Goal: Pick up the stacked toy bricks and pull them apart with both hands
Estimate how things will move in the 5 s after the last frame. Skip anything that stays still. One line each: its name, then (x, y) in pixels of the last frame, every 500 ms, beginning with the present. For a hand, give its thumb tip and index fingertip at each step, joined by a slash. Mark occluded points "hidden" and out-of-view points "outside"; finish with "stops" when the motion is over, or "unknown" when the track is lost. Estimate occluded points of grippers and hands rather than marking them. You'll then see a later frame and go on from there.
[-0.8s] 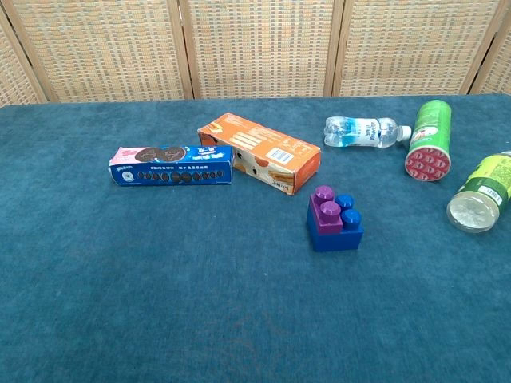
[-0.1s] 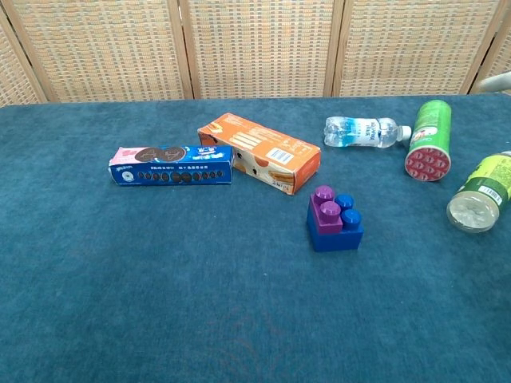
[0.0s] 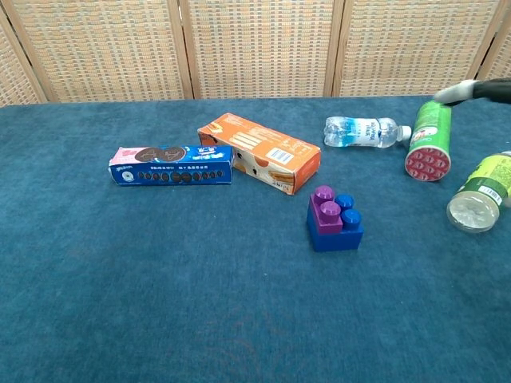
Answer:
blue toy brick: (335, 224) (335, 224) (335, 224) (336, 225) (322, 210) (274, 155) (240, 112) (230, 99) (228, 100) (221, 102) (211, 99)
purple toy brick: (326, 210) (326, 210) (326, 210) (327, 211) (315, 194) (276, 131) (251, 84) (245, 71) (243, 73) (235, 74) (233, 72)
left robot hand: outside outside outside outside outside outside outside (132, 115)/(157, 46) (168, 121)/(192, 73) (202, 123)/(216, 74) (205, 123)/(211, 70)
right robot hand: (504, 203)/(435, 98) (402, 227)/(349, 147) (343, 240)/(303, 181) (343, 237)/(314, 191) (327, 218)/(306, 174) (284, 158)/(270, 109) (252, 110)/(250, 63) (242, 94)/(245, 52) (239, 94)/(244, 54) (231, 96)/(238, 55) (229, 93)/(237, 52)

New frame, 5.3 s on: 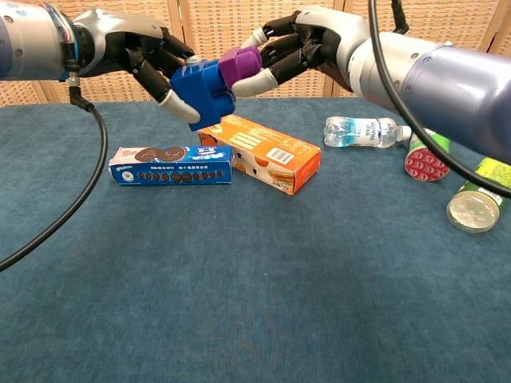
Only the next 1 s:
blue toy brick: (203, 93) (121, 109) (47, 134)
purple toy brick: (240, 68) (285, 67) (323, 155)
left robot hand: (197, 119)/(200, 66) (113, 133)/(124, 80) (34, 159)/(58, 100)
right robot hand: (235, 89)/(243, 49) (283, 90)/(283, 47) (335, 178)/(315, 135)

